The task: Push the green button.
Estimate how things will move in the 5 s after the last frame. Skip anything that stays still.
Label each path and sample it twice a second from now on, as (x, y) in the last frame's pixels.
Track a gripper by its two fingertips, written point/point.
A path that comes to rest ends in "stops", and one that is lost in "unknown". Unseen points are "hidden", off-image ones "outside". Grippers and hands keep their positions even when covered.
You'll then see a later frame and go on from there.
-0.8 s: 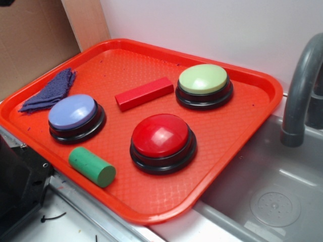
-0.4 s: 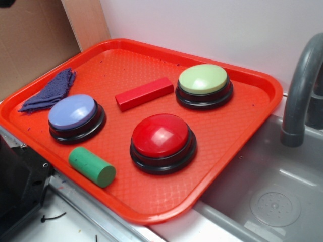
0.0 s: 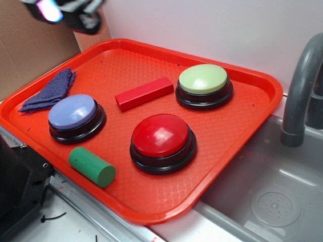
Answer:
robot's right gripper: (67, 26)/(98, 32) (89, 32)/(123, 37) (146, 52)/(179, 61) (181, 64)/(214, 74) (194, 72)/(225, 84) (176, 62)/(206, 76) (147, 26)/(180, 39) (129, 22)/(161, 33) (116, 12)/(150, 22) (103, 9)/(137, 18) (93, 4)/(128, 12)

